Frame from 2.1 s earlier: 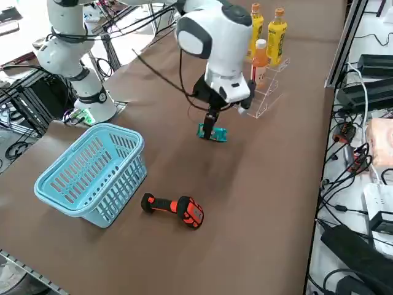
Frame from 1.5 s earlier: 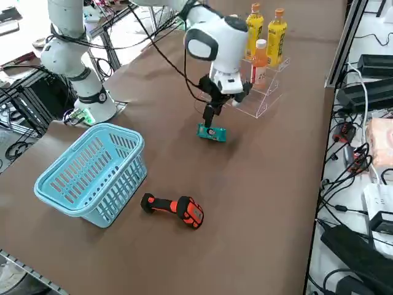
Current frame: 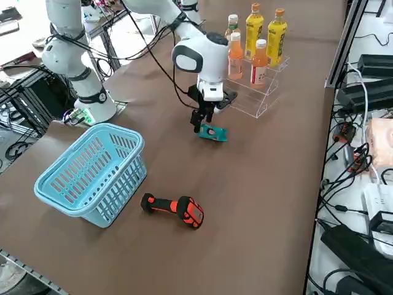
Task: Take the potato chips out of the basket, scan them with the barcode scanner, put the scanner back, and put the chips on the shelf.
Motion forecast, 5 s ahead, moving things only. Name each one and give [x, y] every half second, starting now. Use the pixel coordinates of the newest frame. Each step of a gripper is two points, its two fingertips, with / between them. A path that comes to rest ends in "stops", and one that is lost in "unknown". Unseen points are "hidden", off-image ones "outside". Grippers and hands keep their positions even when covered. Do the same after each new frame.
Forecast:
teal potato chip packet: [212, 133] [212, 133] [212, 133] [212, 133] [212, 133] [213, 134] [214, 135] [217, 126] [221, 117] [227, 103] [231, 94]
gripper: [196, 132]/[209, 122] [196, 134]/[208, 124] [197, 135]/[209, 125] [197, 135]/[209, 125] [198, 137]/[209, 127] [198, 138]/[206, 131] [200, 138]/[206, 133] [203, 132]/[209, 127] [207, 119]/[212, 113] [215, 101]/[222, 95] [221, 89]/[228, 84]

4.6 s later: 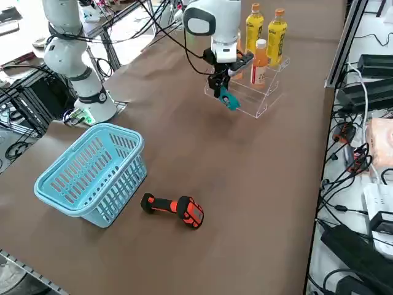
teal potato chip packet: [228, 99] [232, 93] [236, 87] [237, 87] [230, 91] [229, 93] stops
gripper: [217, 97]/[224, 91] [222, 88]/[229, 83] [227, 85]/[233, 80] [230, 85]/[237, 80] [230, 86]/[239, 79] [228, 86]/[242, 75] [228, 87]/[242, 76] [225, 90]/[238, 77] [217, 81]/[229, 67] [200, 63]/[216, 49] [193, 48]/[208, 33]

